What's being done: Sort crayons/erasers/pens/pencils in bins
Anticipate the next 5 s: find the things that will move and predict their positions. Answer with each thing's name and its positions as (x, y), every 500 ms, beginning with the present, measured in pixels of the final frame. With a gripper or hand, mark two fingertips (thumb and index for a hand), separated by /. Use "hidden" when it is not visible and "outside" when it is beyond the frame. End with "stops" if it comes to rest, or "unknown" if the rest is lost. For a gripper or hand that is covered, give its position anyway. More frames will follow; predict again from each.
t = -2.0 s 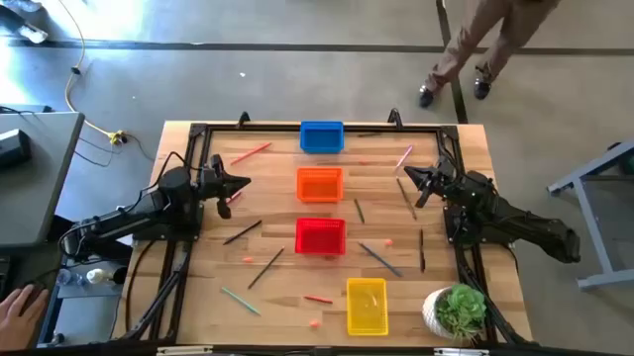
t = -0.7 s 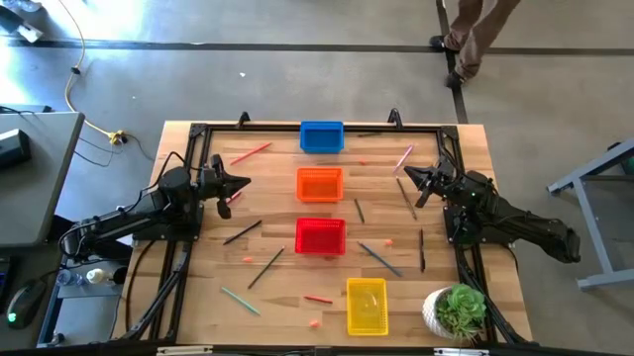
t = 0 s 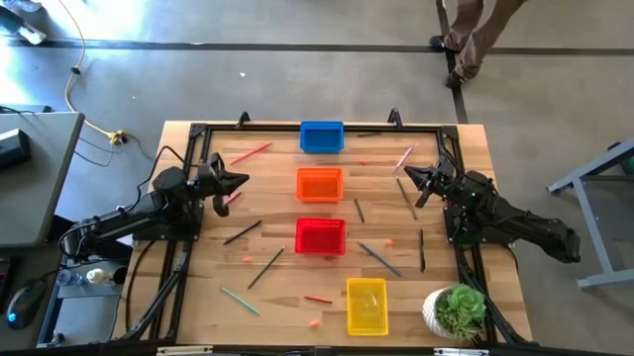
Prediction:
black pen: (243, 232) (243, 232) (243, 232) (243, 232) (243, 232) (243, 232) (243, 232) (243, 232) (243, 229) (253, 219) (280, 200)
robot's left gripper: (249, 177)/(249, 178) (258, 173)/(258, 173) (271, 175)/(271, 175) (263, 197)/(263, 197) (258, 224)/(258, 224) (252, 227)/(254, 230) (249, 222)/(252, 227) (252, 225)/(254, 229) (252, 226)/(253, 227) (261, 215)/(261, 216) (297, 186)/(297, 187)

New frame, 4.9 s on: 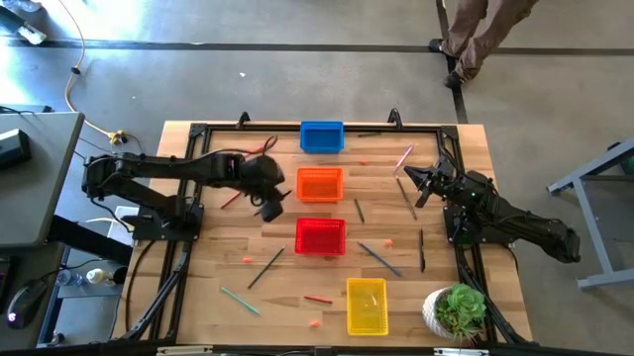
black pen: (272, 203) (299, 192) (326, 181) (324, 182) (322, 184) stops
robot's left gripper: (285, 195)/(285, 196) (327, 174)/(328, 175) (334, 174)/(334, 175) (330, 175)/(331, 176) (330, 173)/(331, 177) (331, 168)/(332, 171) (326, 181)/(326, 182) (330, 181)/(330, 182) (329, 173)/(329, 173) (329, 175)/(329, 175) (313, 176)/(313, 176)

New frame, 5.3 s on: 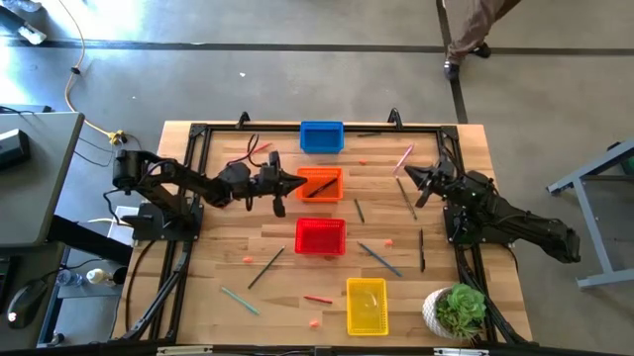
dark grey pencil: (406, 199) (406, 199) (406, 199) (406, 199) (406, 199) (406, 199) (404, 198) (397, 197) (391, 196) (378, 217) (362, 213)
robot's left gripper: (306, 179)/(306, 179) (299, 167)/(299, 167) (298, 166)/(298, 166) (296, 170)/(296, 170) (296, 170)/(296, 170) (296, 170)/(296, 170) (296, 171)/(296, 171) (296, 171)/(296, 171) (296, 170)/(296, 170) (295, 167)/(295, 167) (294, 165)/(294, 165)
robot's right gripper: (404, 167)/(404, 167) (409, 155)/(409, 155) (398, 163)/(398, 163) (400, 191)/(402, 190) (402, 197)/(407, 194) (402, 194)/(407, 192) (401, 195)/(406, 193) (403, 194)/(403, 194) (391, 188)/(391, 187) (370, 209)/(371, 209) (361, 198)/(361, 198)

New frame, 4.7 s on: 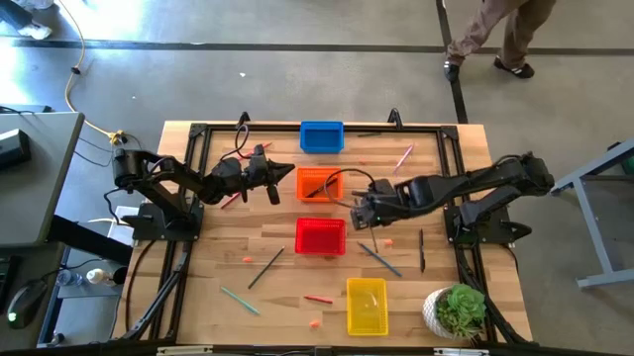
dark grey pencil: (371, 230) (356, 201) (331, 124) (316, 127) (318, 131) stops
hand on the right: outside outside outside (342, 345)/(339, 324) (343, 345)/(342, 326) (343, 344)/(344, 324) (344, 345)/(346, 326) (344, 353)/(347, 339) outside outside outside
robot's right gripper: (367, 217)/(367, 217) (354, 171)/(354, 171) (326, 122)/(327, 121) (310, 125)/(310, 125) (315, 130)/(315, 130) (315, 131)/(316, 130) (318, 127)/(320, 123) (313, 122)/(313, 122) (326, 130)/(326, 130) (366, 154)/(366, 154) (375, 156)/(375, 156)

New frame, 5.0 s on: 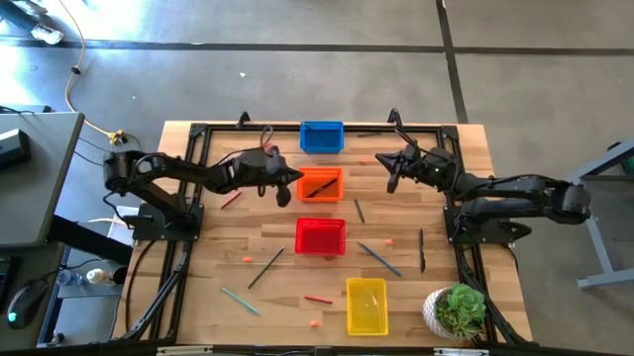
red crayon: (231, 200) (231, 200) (231, 200) (231, 200) (231, 200) (229, 198) (230, 197) (235, 192) (236, 187) hidden hidden
robot's left gripper: (303, 175)/(303, 175) (263, 192)/(263, 192) (241, 187)/(243, 190) (234, 189)/(238, 195) (233, 189)/(237, 194) (232, 193)/(235, 198) (233, 195)/(234, 195) (242, 189)/(242, 190) (246, 176)/(247, 177) (276, 206)/(277, 206) (310, 227)/(310, 227)

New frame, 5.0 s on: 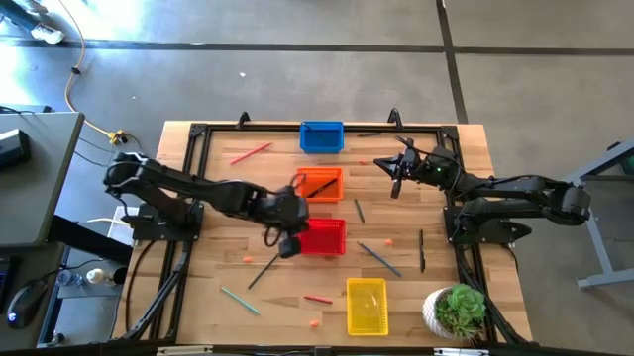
robot's left gripper: (310, 227)/(310, 227) (328, 234)/(328, 234) (328, 235)/(328, 236) (329, 232)/(329, 232) (333, 233)/(333, 236) (341, 232)/(341, 237) (345, 229)/(345, 230) (348, 231)/(348, 231) (329, 213)/(329, 213) (313, 196)/(313, 196) (309, 199)/(309, 199)

